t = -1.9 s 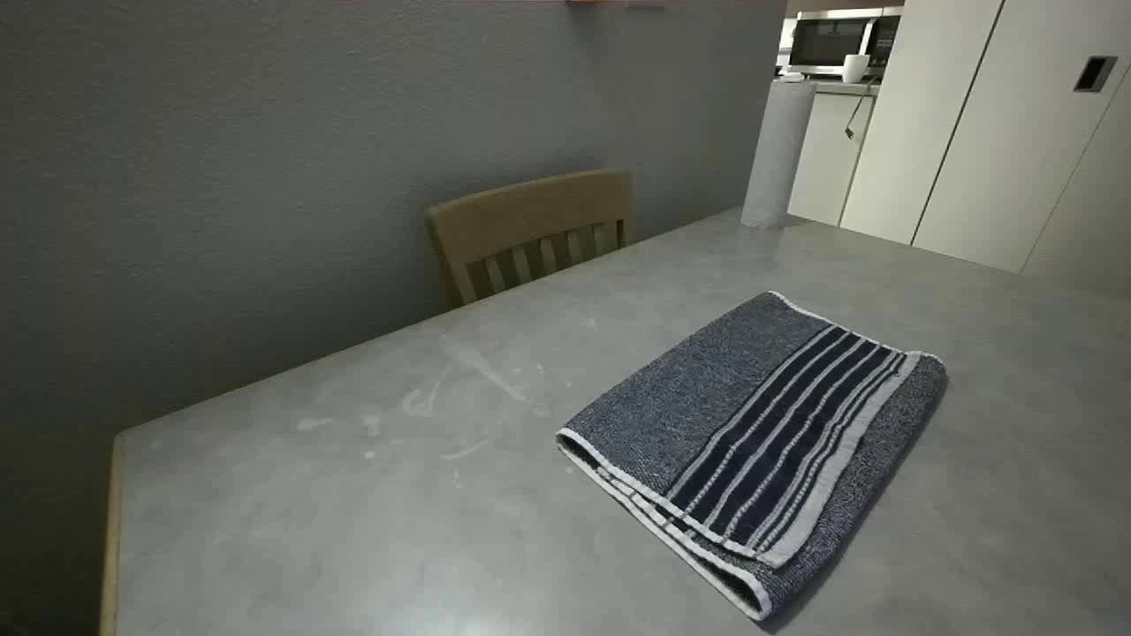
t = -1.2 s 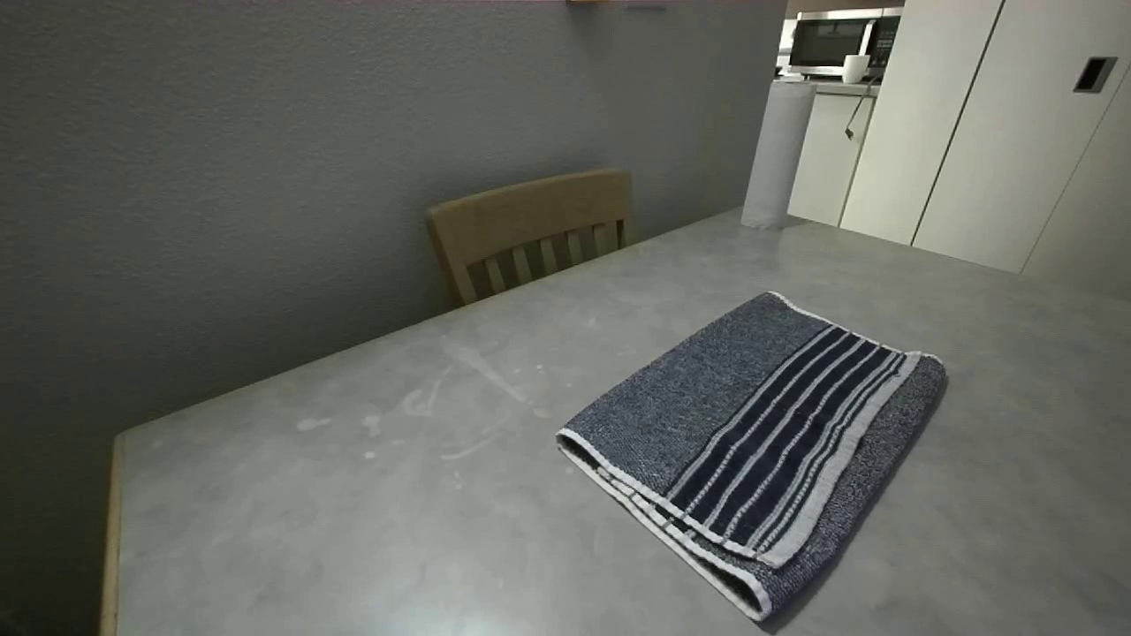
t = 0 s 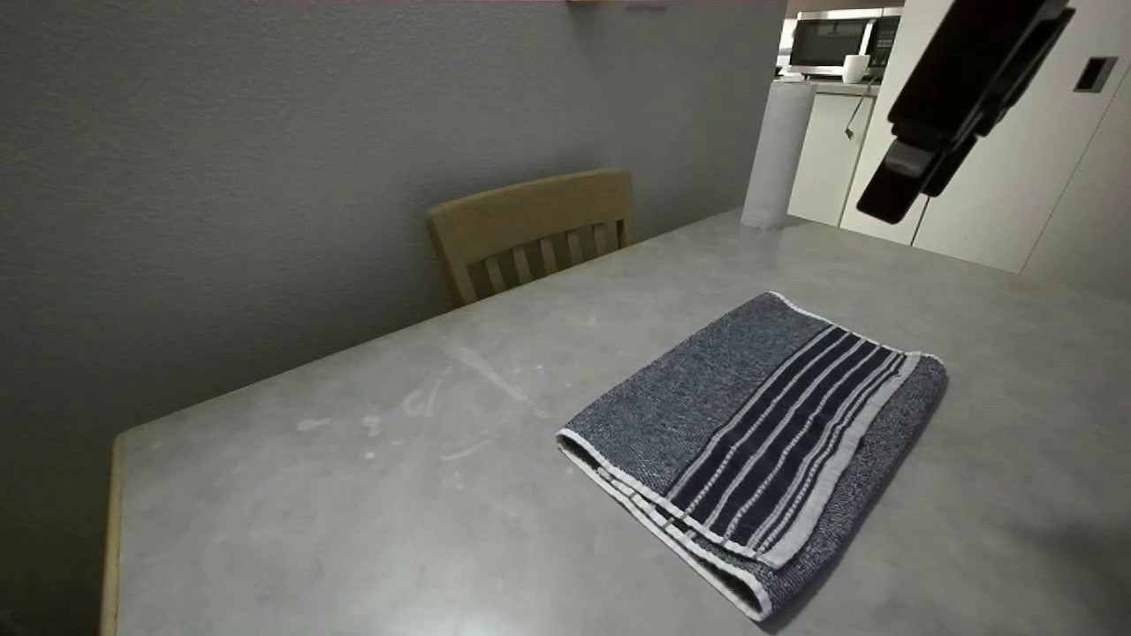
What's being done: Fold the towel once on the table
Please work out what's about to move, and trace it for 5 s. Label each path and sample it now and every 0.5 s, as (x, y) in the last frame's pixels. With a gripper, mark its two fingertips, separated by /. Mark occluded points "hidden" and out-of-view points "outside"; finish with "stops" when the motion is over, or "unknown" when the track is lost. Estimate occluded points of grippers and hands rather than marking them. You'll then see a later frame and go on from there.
gripper: (914, 183)/(879, 206) (897, 214)/(845, 257) (758, 336)/(691, 399) (743, 354)/(676, 416) (715, 442)/(652, 513) (712, 455)/(653, 529) (697, 483)/(643, 559) (701, 482)/(649, 560) (729, 488)/(682, 574) (752, 481)/(709, 572) (715, 465)/(656, 539)

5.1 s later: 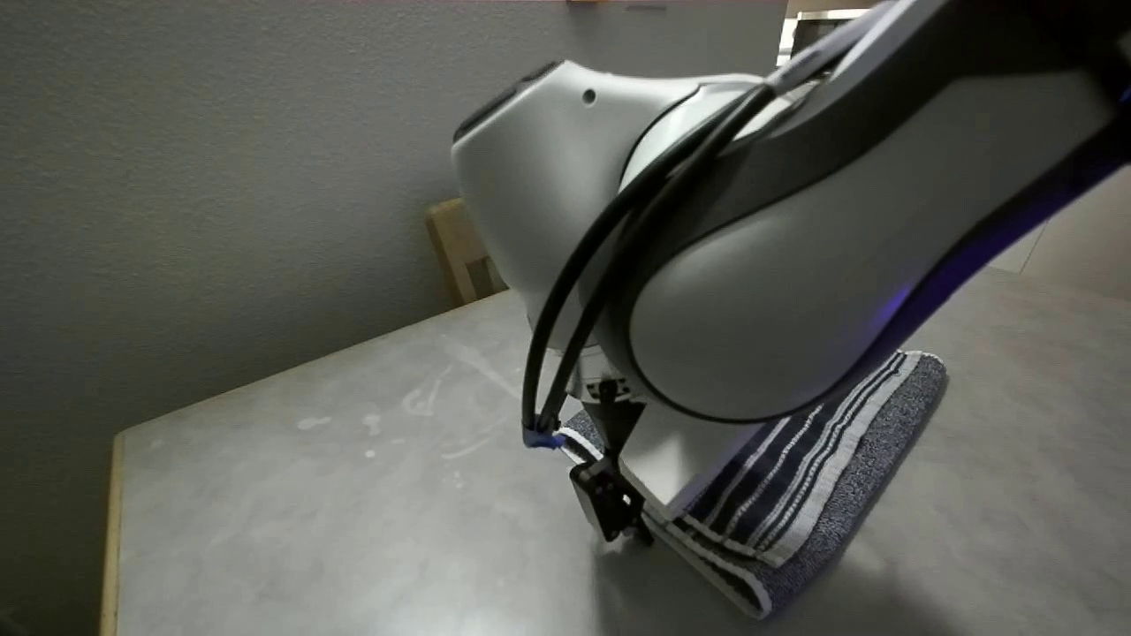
blue striped towel: (762, 440) (762, 440) (762, 440) (762, 440) (765, 436) (752, 435) (734, 432) (728, 421) (721, 410) (718, 394) (727, 399)
gripper: (710, 463)/(647, 533) (712, 465)/(641, 529) (719, 457)/(648, 520) (721, 454)/(658, 510) (708, 473)/(682, 497) (690, 482)/(685, 488) (634, 474)/(629, 480) (570, 447)/(566, 453) (591, 402)/(588, 408) (623, 344)/(622, 349) (669, 358)/(670, 362)

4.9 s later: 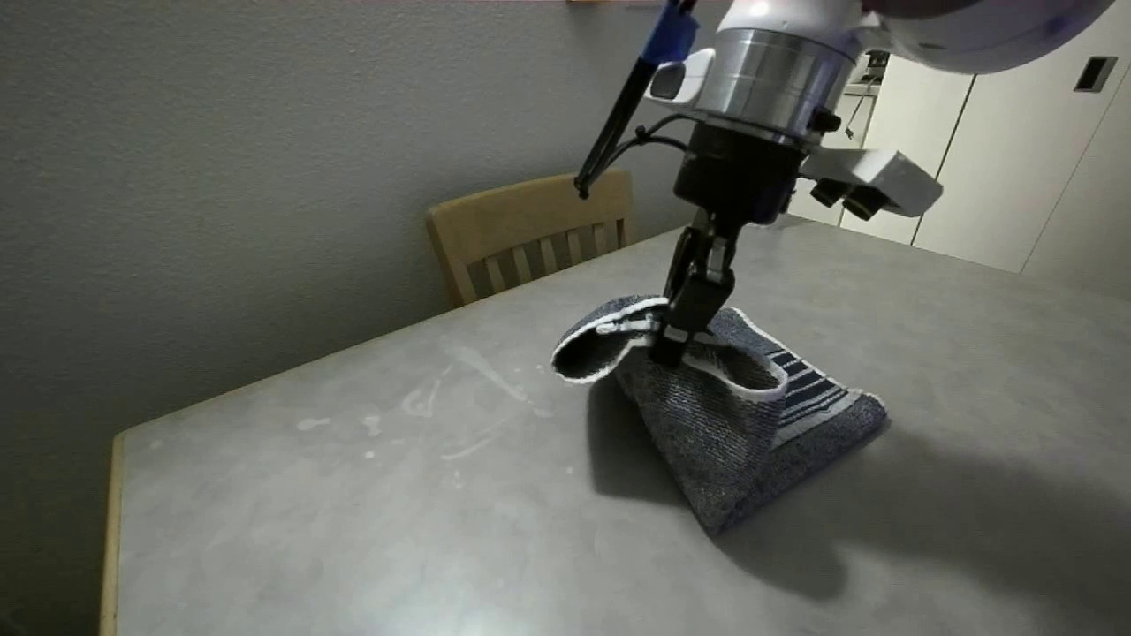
blue striped towel: (725, 397) (743, 409) (748, 403) (753, 396) (759, 390) (780, 382) (790, 379) (778, 398) (779, 409) (788, 391) (794, 389)
gripper: (663, 355)/(663, 358) (721, 365)/(722, 369) (763, 340)/(764, 343) (764, 342)/(766, 346) (767, 335)/(768, 338) (795, 326)/(795, 329) (815, 317)/(816, 321) (784, 349)/(786, 354) (789, 355)/(791, 360) (802, 322)/(804, 326) (819, 325)/(820, 329)

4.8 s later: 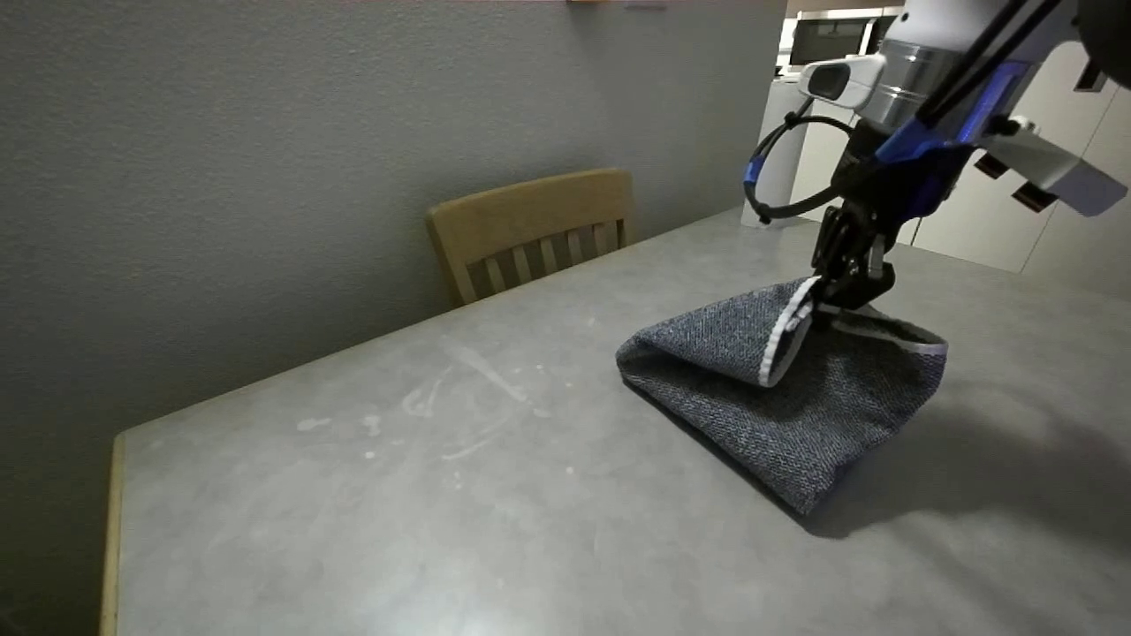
gripper: (809, 319)/(811, 323) (835, 345)/(836, 349) (822, 378)/(823, 383) (816, 375)/(818, 380) (838, 296)/(837, 317) (804, 222)/(789, 275) (725, 329)/(704, 369) (725, 390)/(718, 394) (776, 407)/(775, 407) (812, 413)/(811, 413) (818, 398)/(817, 399)

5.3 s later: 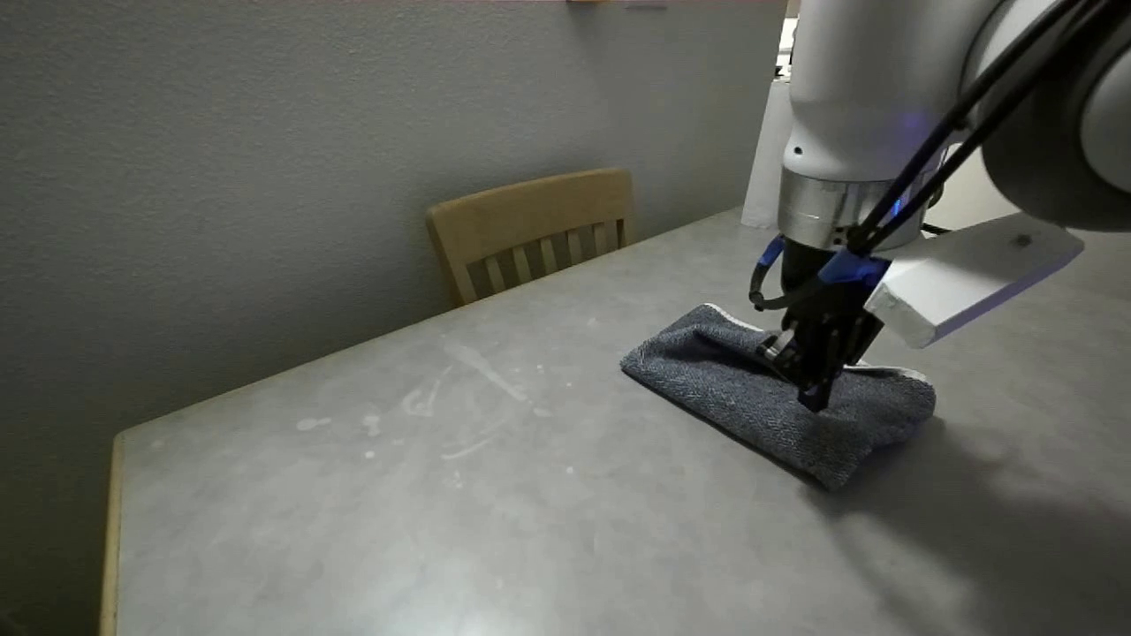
gripper: (810, 402)/(809, 403) (845, 393)/(844, 394) (860, 381)/(859, 381) (847, 377)/(847, 378) (829, 364)/(828, 365) (807, 363)/(807, 363) (792, 333)/(792, 333) (763, 306)/(762, 306) (723, 297)/(723, 297) (706, 290)/(705, 291) (704, 331)/(704, 332)

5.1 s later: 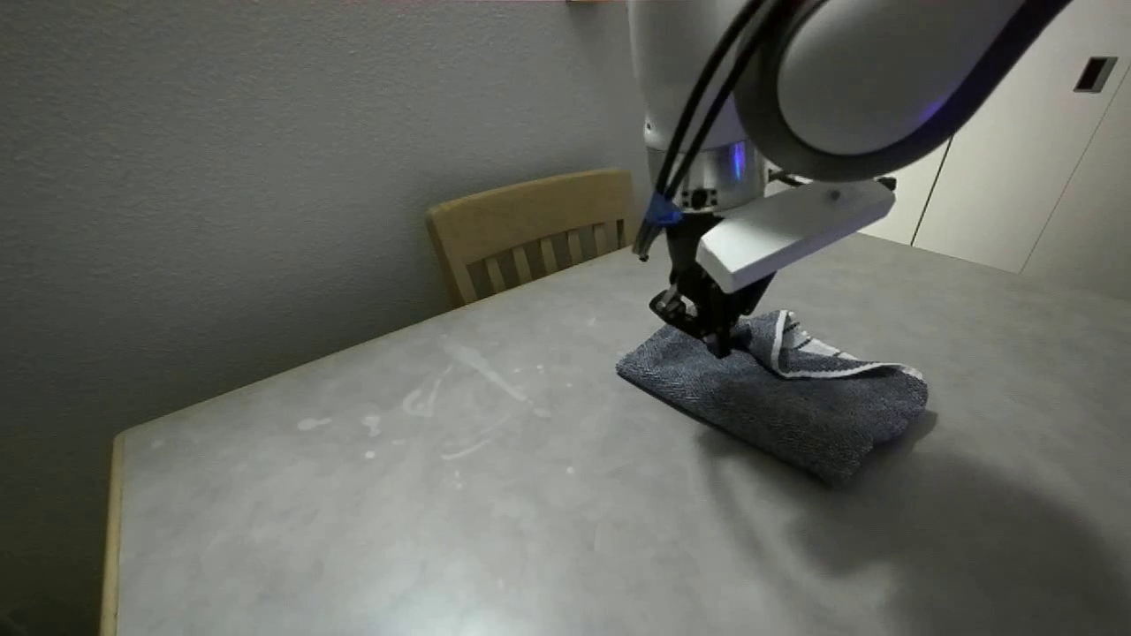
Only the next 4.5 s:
gripper: (718, 351)/(717, 351) (764, 381)/(763, 382) (815, 368)/(814, 368) (880, 335)/(879, 336) (771, 350)/(770, 351) (735, 338)/(734, 339) (783, 358)/(783, 358) (852, 312)/(851, 312) (792, 358)/(782, 365) (726, 347)/(672, 375)

